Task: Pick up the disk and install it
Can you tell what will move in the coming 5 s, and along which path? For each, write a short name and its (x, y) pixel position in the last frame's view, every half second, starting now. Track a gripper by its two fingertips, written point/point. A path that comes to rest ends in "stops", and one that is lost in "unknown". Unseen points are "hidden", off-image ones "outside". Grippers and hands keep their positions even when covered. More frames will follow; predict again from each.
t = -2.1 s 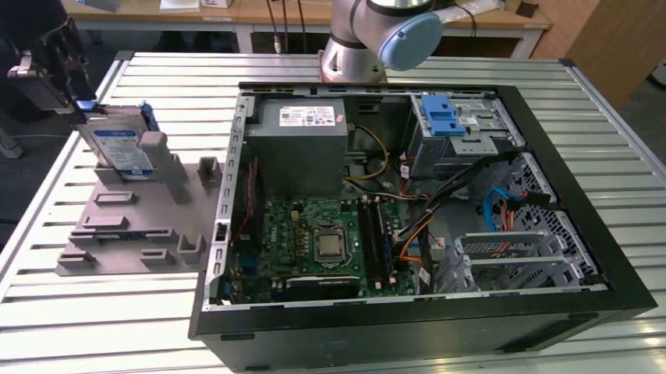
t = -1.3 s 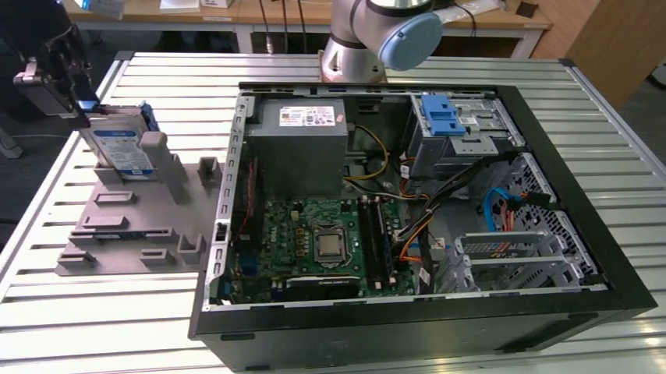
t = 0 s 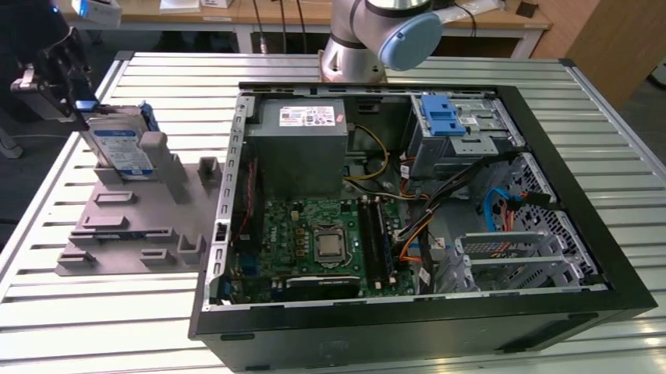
gripper: (96, 112)/(86, 134) (98, 114)/(88, 137) (99, 116)/(90, 139) (100, 118)/(91, 141) (100, 120)/(92, 141) stops

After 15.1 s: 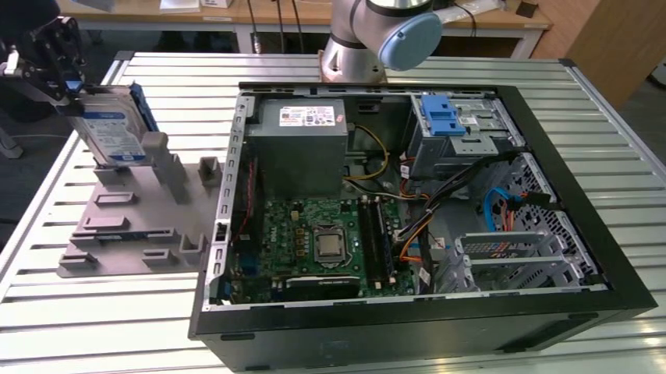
gripper: (88, 107)/(81, 119) (88, 107)/(81, 119) (88, 106)/(80, 118) (87, 105)/(79, 117) (86, 103)/(78, 115) (84, 100)/(76, 113) (84, 99)/(76, 112) stops

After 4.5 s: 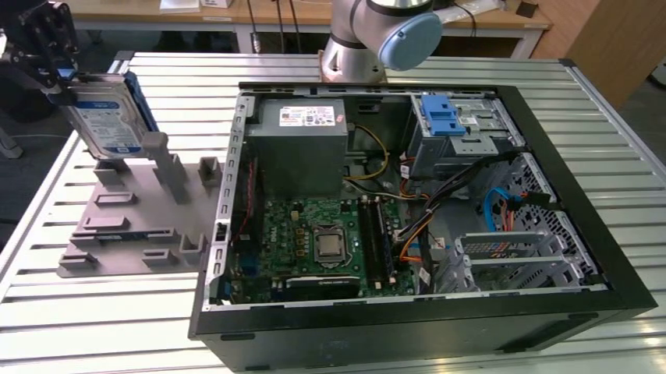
gripper: (82, 96)/(73, 109) (81, 95)/(73, 107) (80, 94)/(72, 106) (80, 93)/(71, 106) (79, 92)/(71, 105) (78, 91)/(70, 103) (77, 89)/(69, 102) (77, 88)/(68, 101) (76, 87)/(67, 99) stops

